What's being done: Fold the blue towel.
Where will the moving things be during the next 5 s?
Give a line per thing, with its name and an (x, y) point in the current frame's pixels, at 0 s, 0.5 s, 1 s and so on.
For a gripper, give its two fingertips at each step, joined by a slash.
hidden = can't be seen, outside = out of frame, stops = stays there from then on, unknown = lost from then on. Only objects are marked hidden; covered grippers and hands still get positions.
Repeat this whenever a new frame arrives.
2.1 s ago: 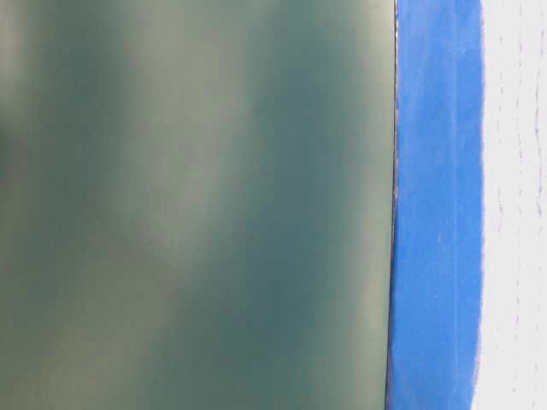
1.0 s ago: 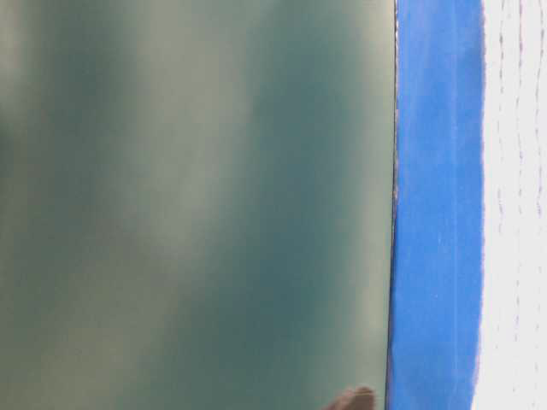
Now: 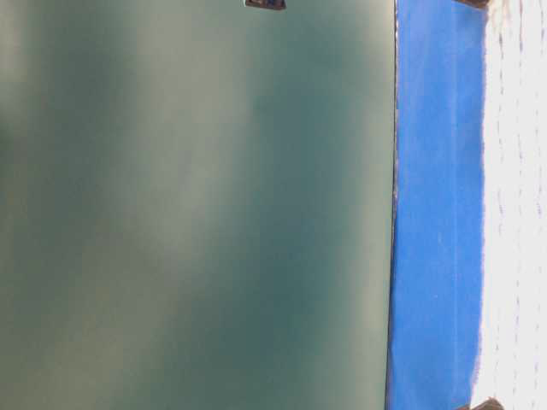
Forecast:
white towel with blue stripes: (516, 207) (516, 207) (500, 218) (496, 205) hidden hidden hidden hidden hidden hidden hidden
left gripper: (496, 400)/(489, 400) (487, 400)/(483, 399) (426, 399)/(421, 397) outside outside outside outside outside outside outside outside
right gripper: (484, 8)/(487, 3) (482, 9)/(485, 5) (422, 15)/(426, 10) outside outside outside outside outside outside outside outside

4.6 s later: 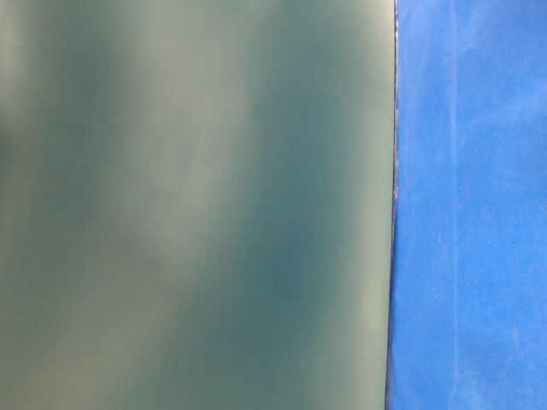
white towel with blue stripes: hidden hidden (496, 205) (466, 194) (436, 184) (430, 78) (448, 69) (475, 127) (480, 170) (479, 189) (487, 198)
left gripper: outside outside outside outside (413, 222)/(405, 217) (411, 66)/(403, 64) (472, 30)/(463, 27) (541, 111)/(535, 106) (545, 211)/(540, 203) (507, 294)/(491, 271) (374, 374)/(361, 357)
right gripper: outside outside outside outside (285, 116)/(288, 112) (292, 83)/(295, 78) (310, 104)/(314, 100) (326, 163)/(330, 158) (326, 197)/(329, 192) (316, 181)/(319, 176) (284, 116)/(289, 111)

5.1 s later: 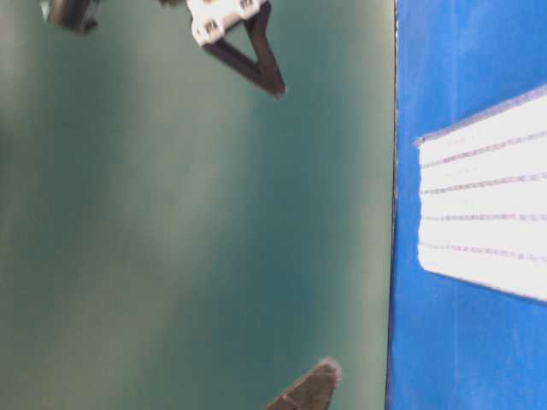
white towel with blue stripes: (487, 198) (487, 198) (487, 198) (487, 198) (487, 198) (484, 199) (479, 200) (482, 198) (506, 187) (520, 188) (521, 193)
left gripper: (336, 367)/(328, 361) (321, 361)/(312, 355) (357, 286)/(352, 280) (426, 246)/(423, 242) (429, 245)/(425, 241) (425, 246)/(421, 243) (414, 249)/(410, 246) (425, 245)/(421, 242) (494, 254)/(488, 250) (539, 276)/(531, 271) (545, 299)/(543, 283)
right gripper: (279, 97)/(284, 91) (288, 83)/(295, 78) (347, 135)/(351, 131) (420, 150)/(425, 145) (425, 153)/(429, 148) (420, 156)/(423, 152) (405, 157)/(409, 153) (408, 145)/(411, 141) (468, 104)/(473, 99) (524, 82)/(530, 77) (544, 85)/(545, 74)

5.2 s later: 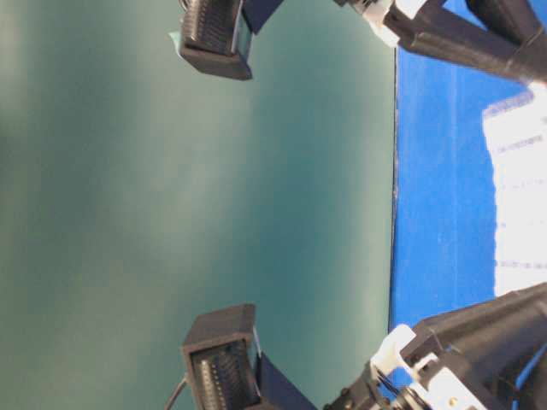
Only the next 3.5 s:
left gripper: (545, 307)/(545, 285) (408, 363)/(405, 328) (299, 407)/(294, 361) outside outside outside outside outside
right gripper: (545, 87)/(545, 73) (394, 62)/(400, 41) (273, 43)/(284, 15) outside outside outside outside outside

